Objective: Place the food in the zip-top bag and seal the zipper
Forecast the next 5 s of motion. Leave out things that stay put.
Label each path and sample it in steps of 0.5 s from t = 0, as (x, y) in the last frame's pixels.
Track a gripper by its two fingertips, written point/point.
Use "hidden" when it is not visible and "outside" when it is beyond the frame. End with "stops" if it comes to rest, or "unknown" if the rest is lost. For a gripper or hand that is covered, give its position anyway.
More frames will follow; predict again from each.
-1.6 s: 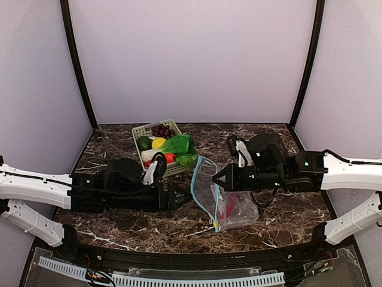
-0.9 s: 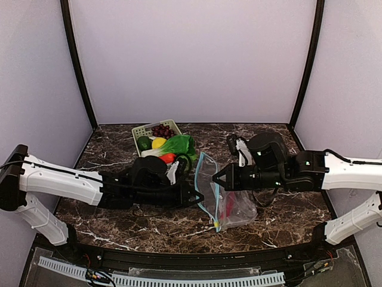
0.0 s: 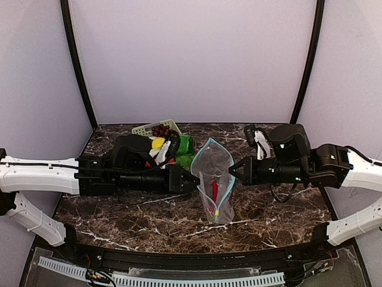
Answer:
red chili pepper: (215, 193) (214, 193) (213, 194) (214, 194) (217, 193) (221, 191) (223, 190) (223, 189) (223, 188) stops
left gripper: (200, 180)/(199, 182) (187, 173)/(185, 175) (174, 165)/(170, 168) (168, 160)/(162, 164) (173, 159)/(166, 165) (174, 158)/(168, 164) (176, 155)/(171, 160) (182, 158)/(177, 163) (187, 163)/(182, 168) (187, 162)/(184, 165) (187, 160)/(185, 163)

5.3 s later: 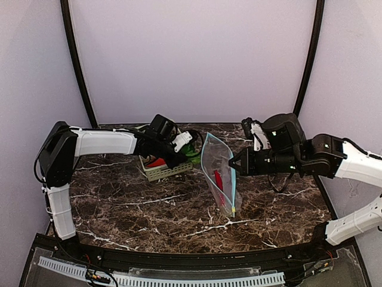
clear zip-top bag with blue zipper: (220, 175) (222, 175) (223, 175) (221, 177) (218, 182) (215, 186) (213, 183) (211, 181) (211, 184) (215, 189) (219, 191)
toy carrot with green leaves: (172, 158) (171, 157) (171, 147) (171, 136) (183, 128) (196, 122) (201, 138) (204, 168) (208, 184) (213, 191) (221, 194)
red chili pepper: (219, 184) (223, 183) (223, 183) (222, 185) (219, 188) (217, 191) (214, 192) (212, 193) (215, 194) (220, 194) (227, 194)
left gripper: (187, 158)/(186, 160) (187, 153)/(186, 155) (180, 137)/(179, 139) (173, 120)/(172, 123) (181, 110)/(181, 113) (192, 103)/(191, 106) (198, 121)/(197, 124) (202, 153)/(200, 156) (206, 173)/(205, 176) (211, 182)/(208, 185) (215, 187)/(213, 190)
right gripper: (229, 161)/(229, 164) (230, 160)/(230, 163) (230, 160)/(230, 163) (229, 162)/(229, 165) (222, 166)/(222, 169) (218, 169)/(218, 171) (218, 166)/(218, 169) (217, 163)/(217, 165) stops

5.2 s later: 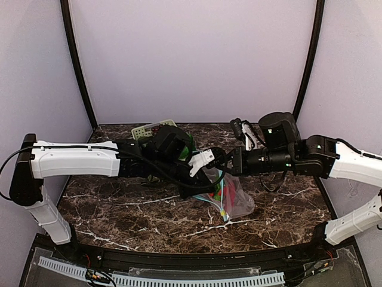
clear zip-top bag with blue zipper: (221, 191) (215, 188) (211, 185) (211, 185) (211, 186) (212, 188) (211, 186) (209, 181) (214, 185) (211, 184) (213, 187)
toy carrot with green leaves: (224, 195) (215, 197) (215, 199) (215, 200) (216, 201) (217, 203) (215, 203) (211, 200) (219, 202) (216, 203) (218, 206)
red chili pepper: (230, 194) (219, 191) (219, 191) (219, 191) (219, 192) (218, 194) (215, 192) (212, 186) (221, 190) (215, 190) (217, 192)
left gripper: (217, 188)/(215, 191) (214, 184)/(210, 187) (202, 166)/(199, 170) (188, 172)/(186, 175) (191, 181)/(190, 185) (193, 181)/(192, 184) (193, 176)/(193, 179) (190, 173)/(190, 176) (188, 174)/(186, 177) (166, 147)/(164, 150) (160, 145)/(160, 149)
right gripper: (215, 163)/(215, 166) (218, 164)/(218, 166) (218, 164)/(218, 166) (217, 164)/(217, 167) (217, 165)/(217, 168) (218, 167)/(218, 170) (219, 166)/(219, 168) (222, 162)/(222, 165) (223, 163)/(223, 166) (223, 165)/(223, 167) (224, 167)/(224, 169)

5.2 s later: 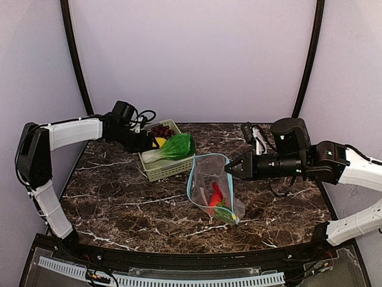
clear zip-top bag with blue zipper: (214, 188) (213, 191) (213, 194) (213, 195) (214, 196) (214, 196) (214, 196) (214, 196) (214, 194) stops
yellow lemon: (159, 143) (159, 143) (159, 143) (159, 143) (160, 143) (160, 141) (156, 132) (150, 133) (167, 154) (196, 175) (204, 184)
left gripper: (158, 144)/(158, 148) (159, 140)/(159, 145) (160, 138)/(160, 143) (162, 138)/(161, 143) (163, 138)/(163, 143) (162, 136)/(163, 141) (156, 127)/(157, 131) (149, 129)/(150, 134) (163, 153)/(164, 157) (191, 176)/(192, 180) (199, 181)/(198, 185)
right gripper: (224, 167)/(224, 170) (222, 170)/(222, 172) (220, 172)/(220, 174) (218, 173)/(218, 176) (217, 175)/(217, 177) (216, 175)/(216, 178) (216, 175)/(216, 177) (216, 174)/(216, 177) (217, 172)/(217, 175) (217, 169)/(217, 172) (218, 169)/(218, 171)

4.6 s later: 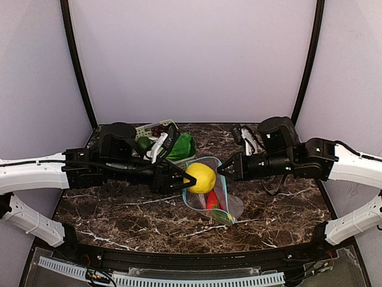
clear zip-top bag with blue zipper: (211, 191) (212, 192) (213, 193) (214, 193) (214, 193) (214, 193) (215, 192) (217, 191) (219, 190) stops
toy carrot with green leaves: (215, 206) (218, 206) (220, 207) (220, 207) (220, 207) (221, 207) (221, 207) (223, 207) (224, 207) stops
yellow lemon: (199, 178) (205, 185) (210, 192) (212, 191) (211, 187) (211, 187) (212, 186) (214, 186) (217, 185) stops
red chili pepper: (218, 197) hidden hidden hidden (223, 198) (224, 198) (224, 198) (226, 197) (229, 197) stops
left gripper: (195, 179)/(195, 183) (199, 181)/(198, 186) (204, 184)/(201, 189) (200, 177)/(198, 182) (194, 170)/(193, 175) (191, 188)/(191, 192) (191, 189)/(190, 192) (193, 186)/(192, 189) (188, 172)/(187, 177) (165, 132)/(163, 139) (161, 137)/(155, 145)
right gripper: (217, 169)/(217, 172) (218, 168)/(218, 171) (219, 168)/(219, 170) (219, 167)/(219, 170) (219, 167)/(219, 170) (220, 167)/(220, 170) (222, 167)/(222, 169) (226, 166)/(226, 168) (229, 165)/(229, 167) stops

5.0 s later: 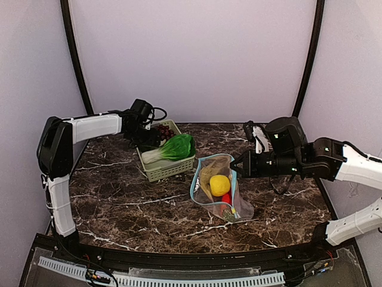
dark green avocado: (144, 143) (144, 143) (144, 144) (144, 144) (147, 145) (149, 146) (149, 146) (150, 146) (150, 143) (152, 136) (154, 128)
left gripper: (162, 137)/(156, 145) (155, 143)/(141, 147) (152, 144)/(139, 147) (150, 144)/(138, 147) (151, 142)/(138, 143) (151, 140)/(135, 140) (154, 142)/(139, 145) (159, 146)/(145, 150) (159, 143)/(145, 147) (159, 135)/(149, 140) (158, 127)/(155, 133)

